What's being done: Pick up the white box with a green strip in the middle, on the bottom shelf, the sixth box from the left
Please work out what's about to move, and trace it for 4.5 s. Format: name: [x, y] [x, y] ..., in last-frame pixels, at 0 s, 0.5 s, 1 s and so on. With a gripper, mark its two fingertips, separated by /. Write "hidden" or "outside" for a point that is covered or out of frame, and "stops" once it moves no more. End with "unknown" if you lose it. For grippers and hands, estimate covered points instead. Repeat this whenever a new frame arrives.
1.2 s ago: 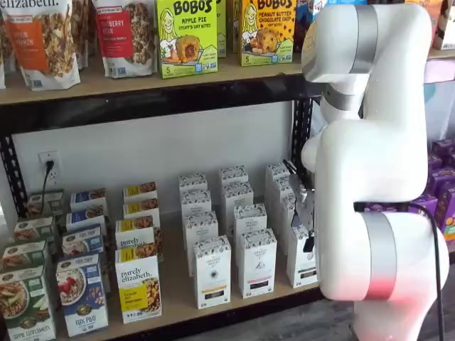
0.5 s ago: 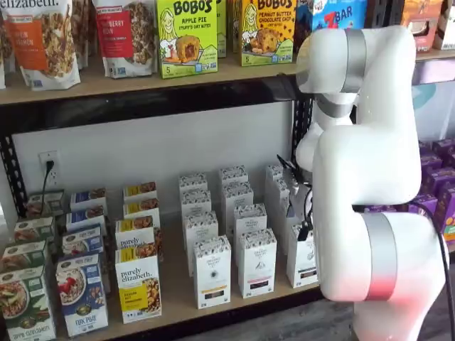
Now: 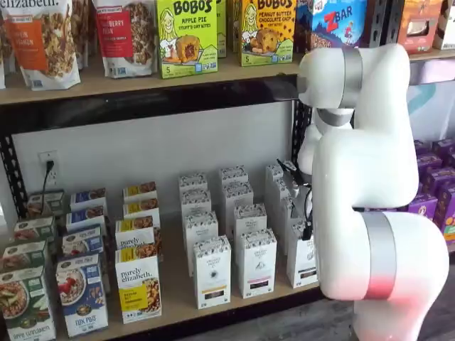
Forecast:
white box with green strip: [305, 256] [305, 256] [305, 256] [305, 256] [305, 256] [305, 256] [305, 257] [306, 259] [305, 263] [304, 267]
robot gripper: [306, 239]/[300, 220] [308, 239]/[302, 219] [311, 243]/[306, 223] [310, 248]/[305, 229] [308, 251]/[304, 235] [307, 252]/[304, 241] [307, 253]/[304, 242] [307, 253]/[303, 242] [306, 256]/[303, 245] [306, 260]/[302, 249]

